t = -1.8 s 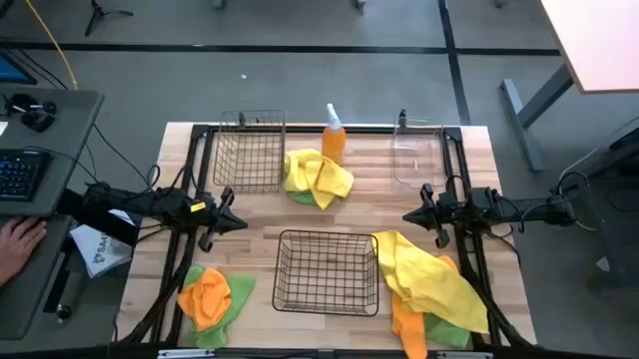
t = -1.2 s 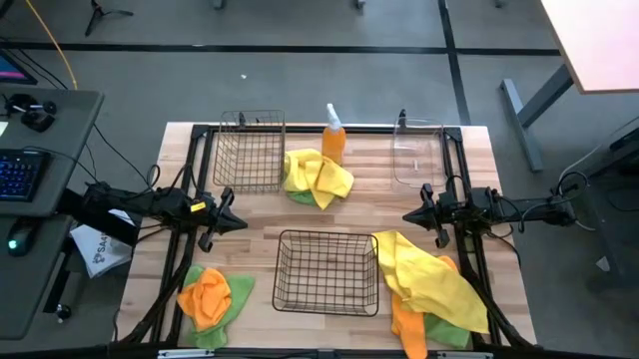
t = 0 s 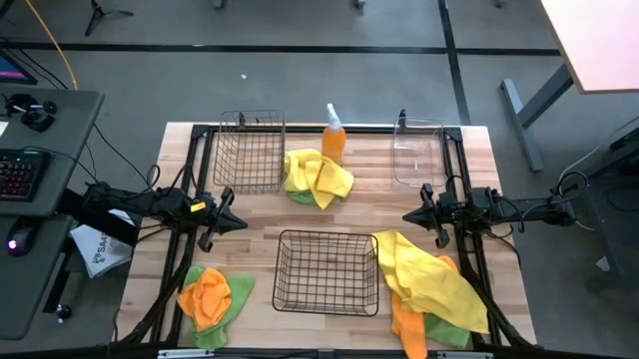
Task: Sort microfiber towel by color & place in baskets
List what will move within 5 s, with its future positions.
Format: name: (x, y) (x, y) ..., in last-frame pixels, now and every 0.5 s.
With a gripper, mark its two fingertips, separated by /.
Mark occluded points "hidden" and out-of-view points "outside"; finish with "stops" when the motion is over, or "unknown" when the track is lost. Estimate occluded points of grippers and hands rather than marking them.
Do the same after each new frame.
robot's right gripper: (403, 218)/(403, 218) (403, 218)/(403, 218) (403, 218)/(403, 218) (402, 213)/(402, 213) (405, 204)/(405, 204) (447, 157)/(447, 157) (411, 194)/(413, 192) (422, 261)/(435, 250) (424, 267)/(437, 256) (428, 267)/(429, 266) (420, 258)/(423, 254)

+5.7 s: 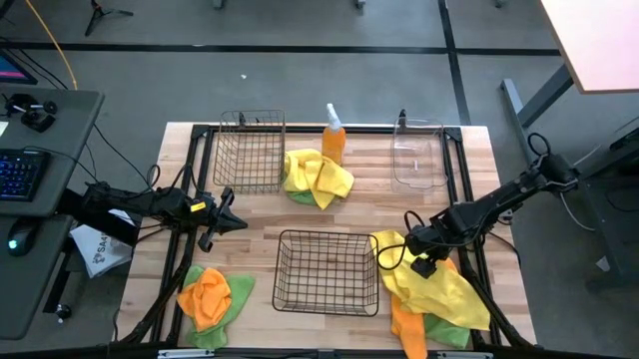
yellow microfiber towel: (430, 280) (436, 225) (442, 170) (439, 140) (423, 147) (422, 125) (414, 140) (413, 150) (414, 156) stops
robot's right gripper: (424, 272)/(434, 261) (429, 261)/(429, 261) (415, 153)/(416, 153) (433, 120)/(433, 120) (427, 126)/(427, 126) (437, 101)/(437, 101) (425, 148)/(425, 148) (420, 169)/(420, 169) (417, 158)/(418, 158) (411, 149)/(427, 143) (373, 177)/(385, 173)

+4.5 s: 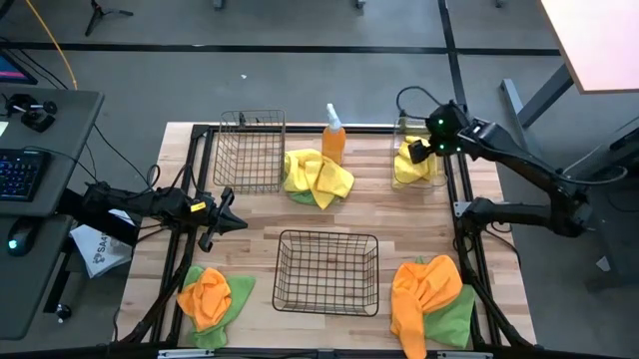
yellow microfiber towel: (316, 177) (316, 177) (316, 177) (314, 178) (330, 167) (392, 137) (420, 138) (417, 152) (418, 157) (420, 162) (418, 162)
robot's right gripper: (411, 149)/(427, 143) (373, 177)/(385, 173) (337, 185)/(352, 177) (327, 187)/(336, 181) (338, 164)/(338, 164) (413, 104)/(413, 104) (418, 111)/(418, 111) (446, 131)/(446, 131) (417, 153)/(417, 153) (412, 166)/(412, 166) (406, 174)/(406, 174)

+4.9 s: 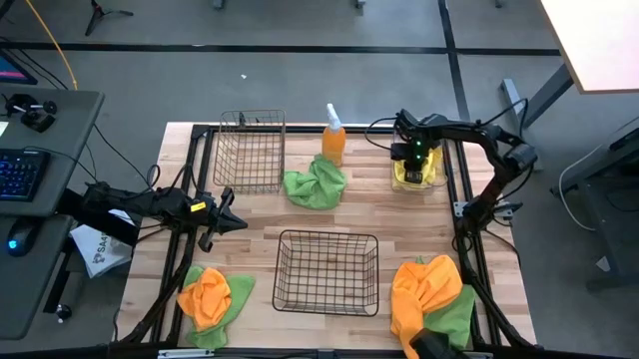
orange microfiber towel: (421, 298) (421, 298) (421, 298) (421, 298) (421, 298) (421, 298) (418, 286) (415, 274) (399, 235) (344, 262) (338, 273)
robot's right gripper: (407, 173)/(407, 173) (408, 175)/(408, 173) (405, 162)/(409, 151) (388, 150)/(395, 141) (389, 234)/(389, 224) (422, 264)/(427, 247) (424, 296)/(431, 282) (430, 283)/(430, 282) (402, 220)/(402, 219) (355, 230)/(355, 230) (340, 253)/(340, 253)

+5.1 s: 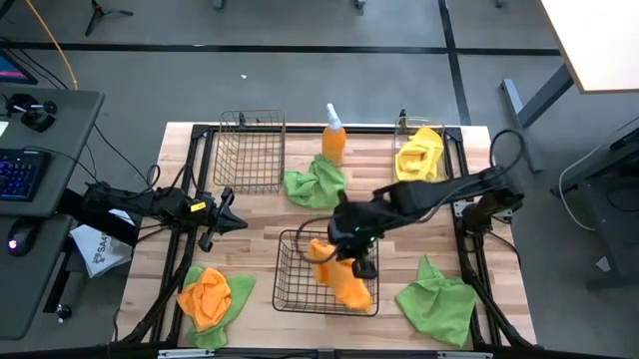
robot's left gripper: (247, 226)/(247, 226) (247, 226)/(247, 226) (247, 226)/(247, 226) (247, 226)/(247, 226) (247, 226)/(247, 226) (223, 200)/(223, 200) (247, 203)/(247, 203) (226, 277)/(226, 277) (198, 293)/(197, 299) (207, 268)/(207, 284) (210, 261)/(212, 277)
robot's right gripper: (339, 259)/(339, 259) (334, 272)/(334, 272) (316, 288)/(316, 288) (329, 286)/(328, 280) (325, 277)/(326, 255) (353, 263)/(360, 240) (382, 207)/(398, 189) (384, 224)/(398, 213) stops

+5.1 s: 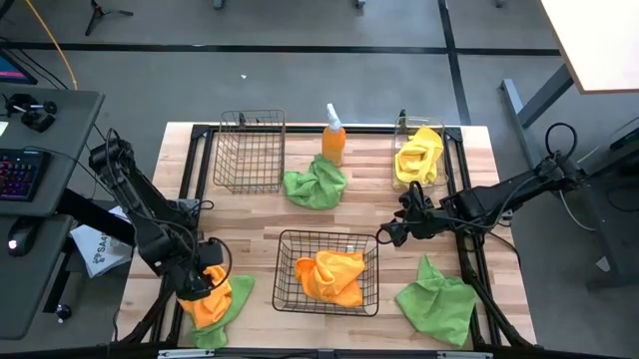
orange microfiber towel: (206, 296) (206, 297) (212, 291) (316, 260) (334, 263) (331, 274) (328, 280) stops
robot's left gripper: (210, 261)/(212, 277) (210, 271)/(212, 281) (218, 278)/(218, 278) (301, 238)/(301, 238) (329, 265)/(329, 265) (322, 279)/(322, 279) (308, 269)/(305, 280) (258, 259)/(255, 275) (208, 296)/(209, 311) (212, 299)/(218, 312) (216, 293)/(217, 294)

